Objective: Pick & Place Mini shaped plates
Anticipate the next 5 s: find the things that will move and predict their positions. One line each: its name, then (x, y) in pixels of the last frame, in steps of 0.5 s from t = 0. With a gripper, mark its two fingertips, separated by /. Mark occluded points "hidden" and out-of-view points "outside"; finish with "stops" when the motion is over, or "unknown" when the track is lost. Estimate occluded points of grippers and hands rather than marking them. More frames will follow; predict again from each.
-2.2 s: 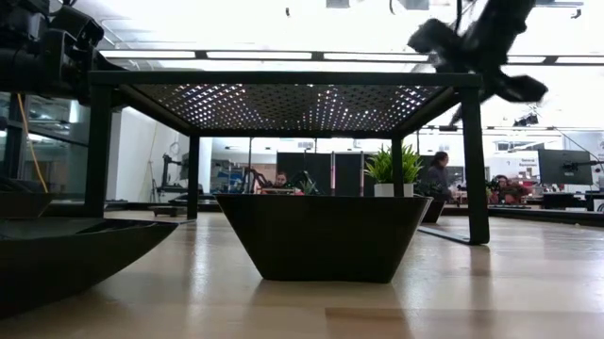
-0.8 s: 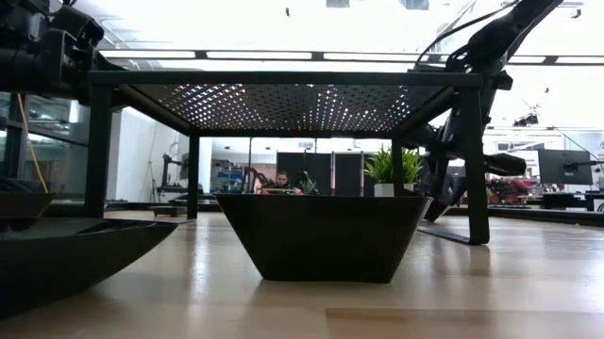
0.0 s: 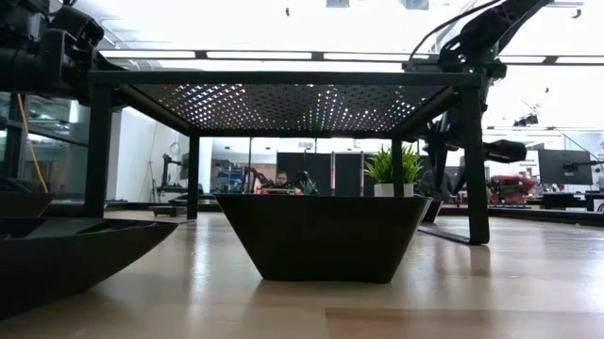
small black square dish: (419, 210) (418, 210) (418, 210) (417, 210) (418, 205) (428, 183) (444, 136) (444, 101) (428, 91) (411, 82) (389, 75)
robot's left gripper: (165, 83)/(159, 76) (165, 83)/(159, 76) (165, 83)/(159, 76) (165, 83)/(159, 76) (165, 83)/(159, 76) (165, 83)/(159, 76) (165, 83)/(159, 76) (165, 83)/(159, 76) (166, 83)/(161, 77) (165, 47)/(160, 36) (186, 11)/outside
robot's right gripper: (435, 193)/(449, 196) (430, 204)/(444, 207) (430, 204)/(444, 207) (433, 204)/(440, 206) (436, 205)/(436, 205) (448, 172)/(448, 172) (474, 129)/(474, 129) (474, 98)/(474, 98) (457, 84)/(457, 84) (432, 82)/(432, 82) (386, 72)/(386, 72)

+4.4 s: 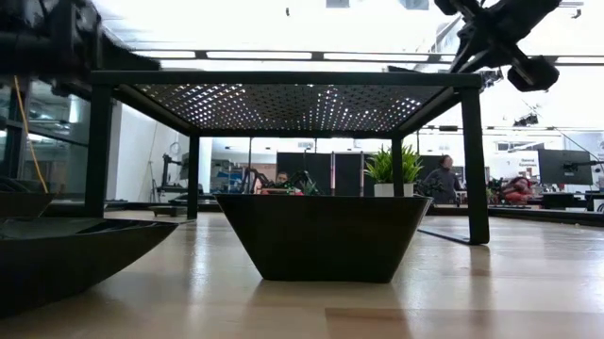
small black square dish: (415, 84) (394, 76) (372, 69) (350, 61) (353, 24) (340, 9) (328, 5) (323, 6) (320, 6) stops
robot's left gripper: (166, 61)/(162, 51) (176, 12)/outside (235, 10)/outside outside outside outside outside outside outside outside outside
robot's right gripper: (441, 85)/(441, 85) (393, 73)/(393, 73) (374, 60)/(374, 60) (372, 72)/(372, 72) (378, 31)/(378, 31) (362, 22)/(362, 22) (351, 6)/(351, 6) (350, 3)/(350, 3) (347, 4)/(347, 4) outside outside

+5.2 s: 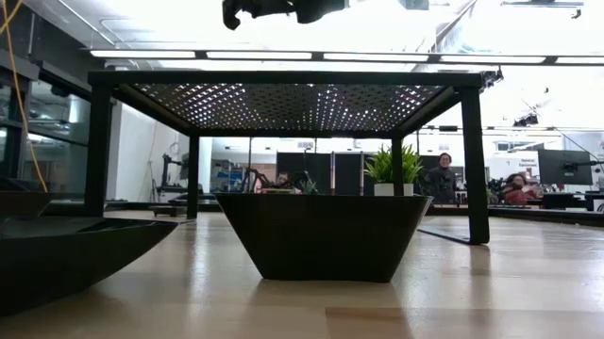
small black square dish: (318, 4) (317, 4) (318, 4) (310, 6) (271, 19) (226, 34) (201, 47) (196, 61) (195, 69) (199, 78) (200, 82)
robot's left gripper: outside outside outside outside (255, 22)/(255, 22) (211, 42)/(211, 42) (196, 45)/(196, 45) (203, 68)/(203, 68) (200, 69)/(200, 69) (206, 76)/(206, 76) (209, 83)/(208, 80)

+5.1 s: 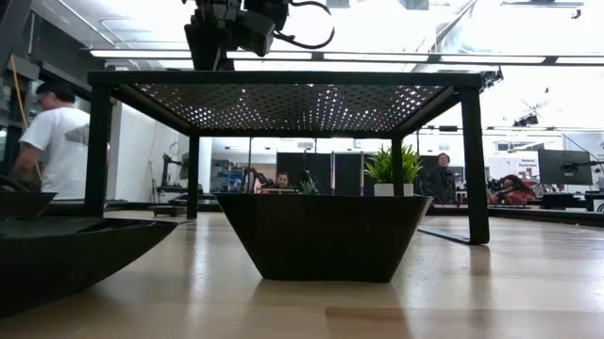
robot's left gripper: (209, 84)/(208, 79) (219, 69)/(216, 59) (237, 32)/(234, 25) outside outside outside stops
robot's right gripper: outside outside outside outside outside outside/(454, 23) outside outside outside outside outside

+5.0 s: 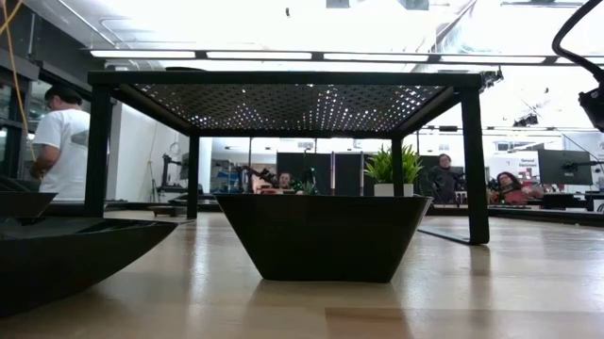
glossy black angular dish: hidden hidden (593, 97) (527, 24) (437, 2) (405, 1) (395, 2) (390, 2) (391, 3) (384, 0) (381, 0)
robot's right gripper: outside outside outside (563, 2)/(563, 2) outside outside outside outside outside outside outside

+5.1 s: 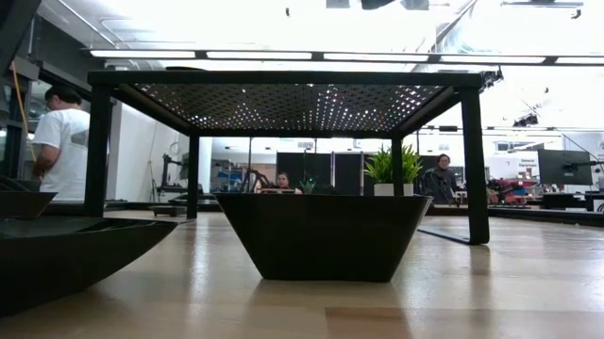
glossy black angular dish: (380, 0) (380, 0) (379, 0) (379, 1) (376, 2) (330, 4) (267, 5) (232, 5) (227, 9) (231, 17) (198, 41)
robot's left gripper: outside outside outside outside outside outside outside (224, 0)/(224, 0) (233, 9)/(233, 8) (235, 15)/(235, 15) (198, 39)/(198, 39)

